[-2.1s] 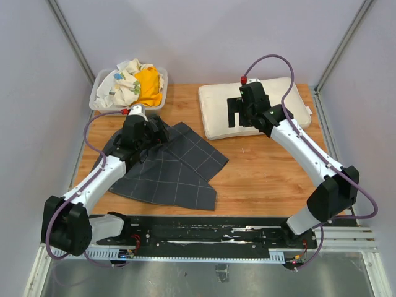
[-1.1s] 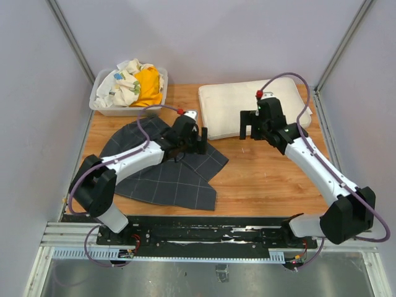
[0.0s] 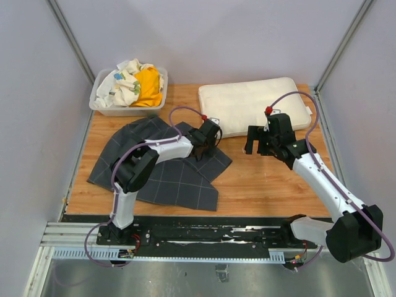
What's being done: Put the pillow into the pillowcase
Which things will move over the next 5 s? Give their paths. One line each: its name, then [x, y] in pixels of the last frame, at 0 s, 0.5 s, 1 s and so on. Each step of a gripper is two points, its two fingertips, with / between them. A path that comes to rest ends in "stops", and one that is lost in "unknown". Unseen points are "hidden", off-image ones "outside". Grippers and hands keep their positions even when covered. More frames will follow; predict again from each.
dark checked pillowcase: [161, 165] [156, 161] [144, 158] [139, 158] [133, 160] [132, 160] [129, 161] stops
robot's left gripper: [208, 152]/[212, 153] [189, 142]/[189, 142] [165, 133]/[165, 133] [153, 135]/[153, 135] [173, 140]/[185, 139] [196, 159]/[208, 161] [194, 169]/[194, 169] [181, 177]/[181, 177] [173, 186]/[173, 186] [168, 191]/[168, 191] [164, 190]/[164, 190]
robot's right gripper: [247, 147]/[268, 148] [244, 148]/[266, 149] [240, 148]/[260, 149] [237, 146]/[257, 148] [237, 147]/[257, 148] [243, 154]/[264, 154] [243, 156]/[263, 156] [239, 156]/[259, 157] [221, 157]/[237, 155] [192, 163]/[202, 161] [176, 167]/[184, 168]

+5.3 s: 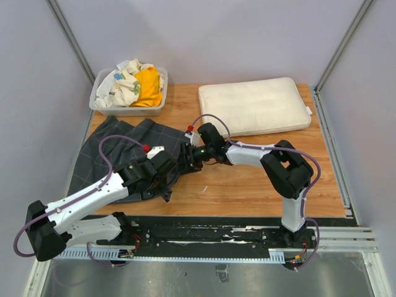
robot's left gripper: [164, 189]/[164, 189] [164, 187]/[164, 187] [164, 187]/[164, 187] [168, 186]/[168, 186] [171, 184]/[180, 183] [182, 180]/[193, 179] [191, 183]/[205, 182] [188, 182]/[197, 181] [187, 179]/[187, 179] [181, 177]/[181, 177] [178, 180]/[178, 180]
robot's right gripper: [172, 172]/[180, 174] [173, 179]/[182, 182] [168, 171]/[173, 173] [179, 159]/[180, 159] [185, 148]/[185, 148] [186, 148]/[187, 148] [188, 147]/[189, 147] [189, 148]/[190, 148] [190, 148]/[190, 148] [192, 150]/[192, 150] [191, 154]/[200, 153]

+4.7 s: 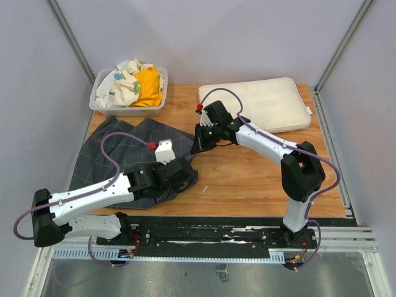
cream pillow: [254, 108] [254, 108] [254, 108] [254, 108] [254, 108] [251, 123] [249, 146] [250, 160] [248, 167] [243, 164] [234, 155]
robot's left gripper: [179, 177]/[179, 177] [179, 181]/[179, 181] [182, 177]/[182, 177] [183, 174]/[183, 174] [183, 174]/[183, 174] [182, 174]/[182, 174] [177, 170]/[177, 170] [173, 170]/[173, 170] [172, 167]/[172, 167] [178, 166]/[178, 166] [178, 169]/[178, 169]
robot's right gripper: [192, 152]/[193, 152] [195, 153]/[207, 153] [220, 111]/[238, 112] [228, 114]/[247, 114] [232, 117]/[235, 117] [238, 127]/[239, 127] [249, 155]/[249, 155] [249, 164]/[249, 163] [248, 173]/[248, 173] [235, 172]/[235, 171] [224, 150]/[224, 150]

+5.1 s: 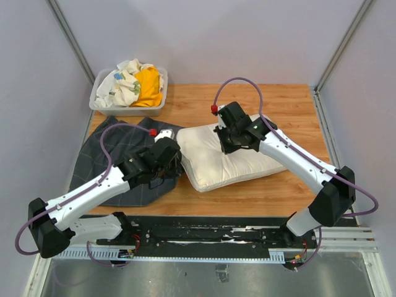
cream pillow: [233, 153] [234, 155] [228, 162] [227, 157] [225, 143] [226, 135] [222, 131] [217, 132] [215, 131] [214, 134] [214, 134]
dark checked pillowcase: [127, 161] [127, 161] [127, 161] [128, 160] [129, 158] [130, 160] [131, 163] [131, 167] stops
robot's left gripper: [178, 170]/[178, 170] [180, 168]/[180, 168] [181, 157]/[181, 157] [185, 162]/[185, 162] [186, 166]/[186, 166] [189, 171]/[189, 171] [196, 161]/[196, 161] [194, 175]/[194, 175] [192, 180]/[192, 180] [200, 168]/[200, 168] [199, 174]/[199, 174]
robot's right gripper: [223, 149]/[224, 149] [218, 154]/[219, 154] [212, 164]/[212, 163] [205, 160]/[205, 160] [210, 138]/[210, 138] [208, 131]/[209, 131] [204, 132]/[205, 132] [201, 134]/[202, 134] [198, 119]/[199, 119] [198, 134]/[200, 133] [237, 120]/[252, 123]

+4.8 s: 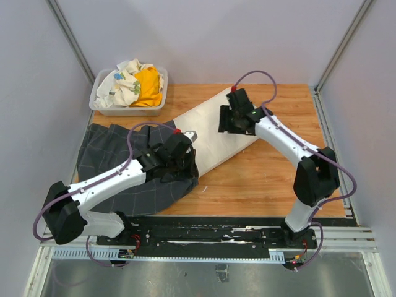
cream pillow: [214, 134] [214, 134] [213, 135] [209, 140] [209, 147] [213, 146] [205, 148] [201, 148] [198, 151] stops
dark checked pillowcase: [132, 168] [132, 168] [132, 168] [129, 168] [131, 166] [134, 164] [133, 165] [133, 169] [137, 176] [139, 178] [139, 178]
robot's left gripper: [198, 175]/[198, 175] [199, 174]/[199, 174] [197, 174]/[197, 174] [195, 172]/[195, 172] [200, 161]/[200, 161] [207, 149]/[207, 149] [206, 163]/[206, 163] [214, 173]/[214, 173] [207, 173]/[213, 174] [172, 126]/[182, 124] [154, 137]/[165, 136]
robot's right gripper: [220, 130]/[233, 131] [234, 125]/[250, 127] [229, 139]/[239, 139] [227, 146]/[227, 146] [225, 151]/[225, 151] [226, 150]/[227, 150] [217, 157]/[217, 157] [214, 155]/[214, 155] [214, 155]/[214, 155] [216, 159]/[216, 159] [217, 159]/[218, 159]

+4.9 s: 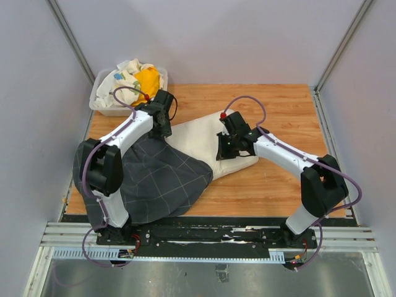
cream pillow: [200, 153] [200, 153] [207, 150] [213, 153] [218, 156] [217, 155] [218, 157] [219, 155] [218, 151] [225, 156] [226, 157]
dark checked pillowcase: [139, 178] [139, 178] [137, 165] [141, 162] [145, 160] [145, 160] [145, 160] [146, 158] [147, 155] [152, 156] [152, 156]
robot's left gripper: [156, 137]/[166, 136] [159, 137]/[159, 137] [189, 120]/[189, 120] [200, 125]/[200, 125] [199, 119]/[199, 119] [199, 117]/[199, 117] [200, 118]/[200, 118] [203, 111]/[203, 111] [210, 110]/[210, 110] [213, 111]/[213, 111] [212, 113]/[212, 113]
robot's right gripper: [217, 159]/[218, 159] [218, 160]/[218, 160] [218, 163]/[218, 163] [216, 163]/[225, 163] [213, 124]/[226, 125] [213, 138]/[226, 139] [218, 139]/[218, 139] [223, 128]/[224, 128] [216, 124]/[217, 124] [212, 118]/[212, 118] [229, 124]/[247, 126]

